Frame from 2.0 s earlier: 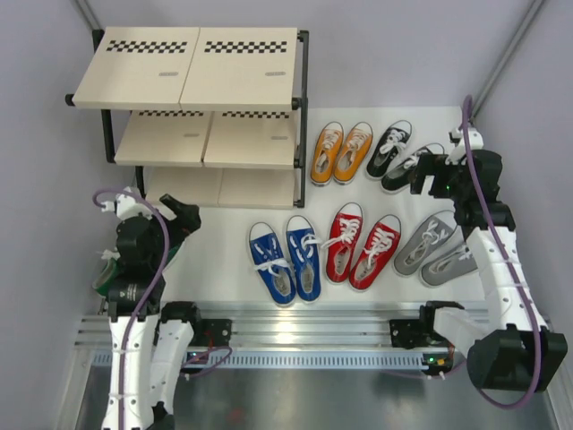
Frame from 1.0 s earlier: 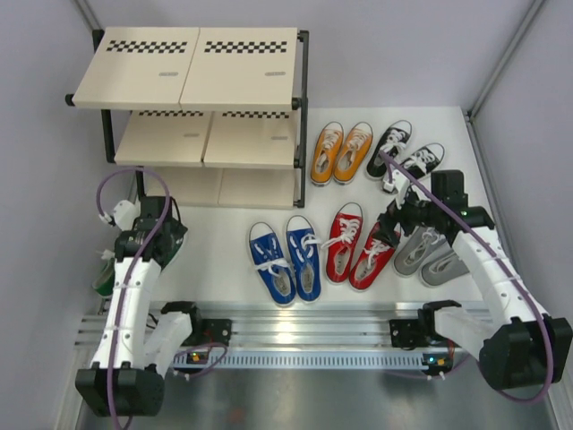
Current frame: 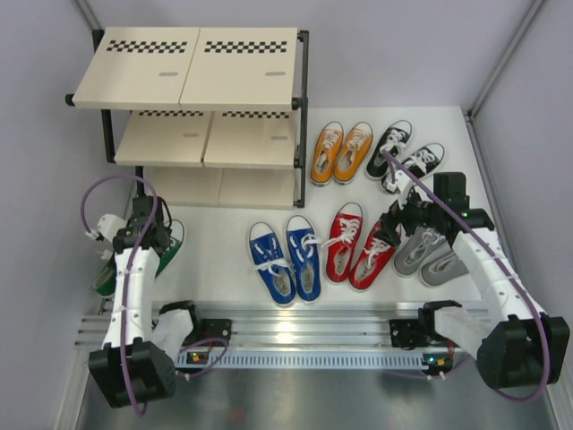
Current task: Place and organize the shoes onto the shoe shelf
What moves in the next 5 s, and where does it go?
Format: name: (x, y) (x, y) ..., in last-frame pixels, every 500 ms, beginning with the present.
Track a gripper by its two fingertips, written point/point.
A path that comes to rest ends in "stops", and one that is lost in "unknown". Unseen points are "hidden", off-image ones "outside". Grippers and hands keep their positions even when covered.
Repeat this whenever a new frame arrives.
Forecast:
green sneaker: (159, 254) (159, 254) (160, 254) (161, 253) (167, 251) (192, 244) (203, 228) (199, 234) (200, 245) (200, 245) (203, 239)
robot's left gripper: (141, 273)/(155, 243) (140, 276)/(154, 248) (138, 269)/(155, 243) (149, 262)/(153, 255) (166, 247)/(166, 247) (194, 228)/(194, 228) (196, 215)/(196, 215) (198, 219)/(198, 219) (185, 236)/(196, 222) (176, 246)/(191, 228) (189, 248)/(199, 234)

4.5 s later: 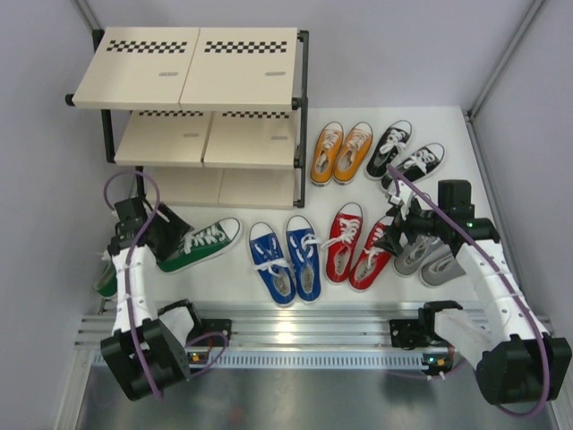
green sneaker: (200, 245) (203, 239) (206, 233) (202, 218) (195, 203) (190, 199) (191, 193) (196, 196) stops
robot's left gripper: (177, 247)/(192, 229) (190, 247)/(199, 235) (200, 223)/(200, 223) (191, 199)/(191, 199) (179, 193)/(179, 193) (181, 191)/(181, 191) (178, 183)/(178, 182) (189, 180)/(184, 166) (184, 189)/(185, 169) (180, 194)/(190, 176) (179, 231)/(190, 211)

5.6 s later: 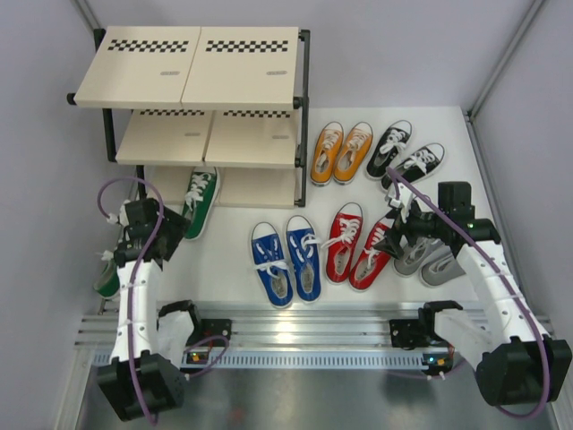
green sneaker: (200, 200) (200, 200) (200, 200) (200, 197) (201, 183) (201, 177) (201, 172) stops
robot's left gripper: (175, 244)/(188, 223) (177, 244)/(188, 224) (183, 236)/(186, 230) (185, 229)/(185, 229) (186, 208)/(186, 208) (187, 201)/(187, 201) (190, 197)/(190, 193) (177, 203)/(180, 187) (137, 249)/(152, 220) (117, 262)/(134, 235) (111, 262)/(130, 237)

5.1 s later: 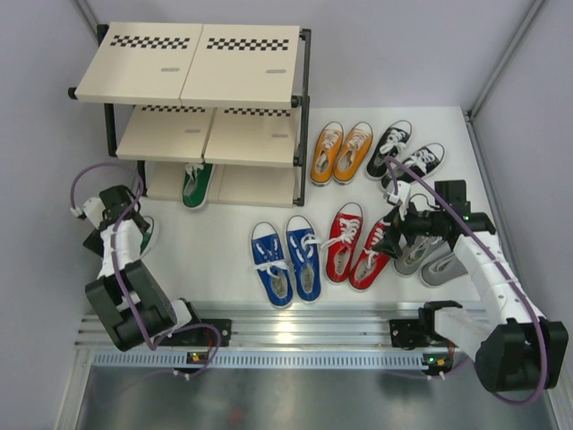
green sneaker: (129, 253) (130, 253) (138, 250) (157, 245) (182, 246) (206, 251) stops
robot's left gripper: (114, 261)/(133, 237) (116, 259)/(132, 240) (134, 244)/(134, 244) (144, 238)/(144, 238) (193, 227)/(193, 227) (210, 237)/(210, 237) (192, 227)/(207, 214) (165, 235)/(178, 217) (172, 236)/(181, 220) (174, 227)/(183, 212) (181, 231)/(187, 220)

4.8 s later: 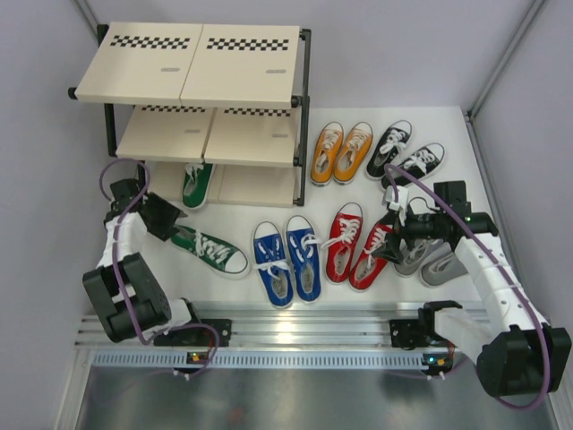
green sneaker: (209, 250) (209, 251) (196, 243) (204, 228) (217, 214) (218, 209) (217, 209) (230, 216) (268, 225) (295, 250) (300, 254)
robot's left gripper: (177, 229)/(185, 216) (186, 231)/(186, 231) (178, 216)/(178, 216) (206, 199)/(206, 199) (205, 182)/(205, 182) (205, 180)/(205, 180) (206, 178)/(206, 178) (214, 191)/(214, 190) (217, 213)/(231, 208) (226, 213)/(243, 237) (256, 223)/(264, 248)
robot's right gripper: (371, 253)/(379, 223) (371, 253)/(378, 224) (371, 251)/(377, 221) (346, 255)/(343, 223) (277, 253)/(281, 221) (245, 249)/(258, 220) (233, 252)/(239, 238) (255, 243)/(256, 239) (296, 244)/(296, 239) (325, 246)/(323, 240) (331, 242)/(328, 236)

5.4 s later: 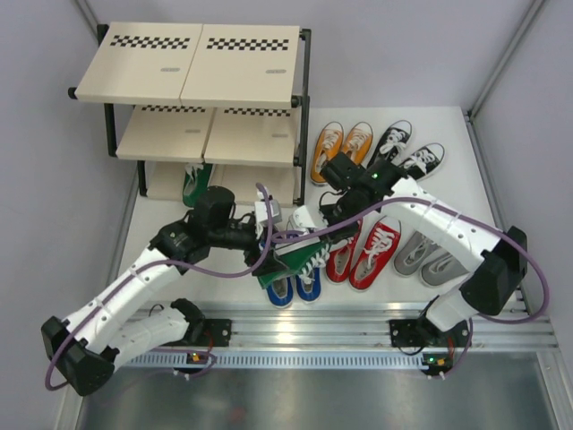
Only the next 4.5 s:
green sneaker: (304, 256) (310, 251) (314, 245) (287, 236) (250, 222) (222, 201) (203, 184) (195, 189) (173, 184) (169, 178)
robot's left gripper: (283, 241)/(288, 267) (286, 246)/(288, 253) (294, 243)/(298, 248) (275, 258)/(279, 257) (234, 240)/(238, 236) (217, 220)/(221, 215) (202, 206)/(204, 200) (196, 211)/(198, 206) (177, 203)/(177, 199) (167, 191)/(168, 187)
robot's right gripper: (332, 240)/(329, 234) (340, 241)/(338, 234) (349, 233)/(347, 215) (359, 225)/(364, 199) (356, 224)/(360, 200) (357, 225)/(361, 201) (357, 227)/(361, 203) (358, 233)/(360, 209) (359, 238)/(359, 215) (360, 240)/(359, 215)

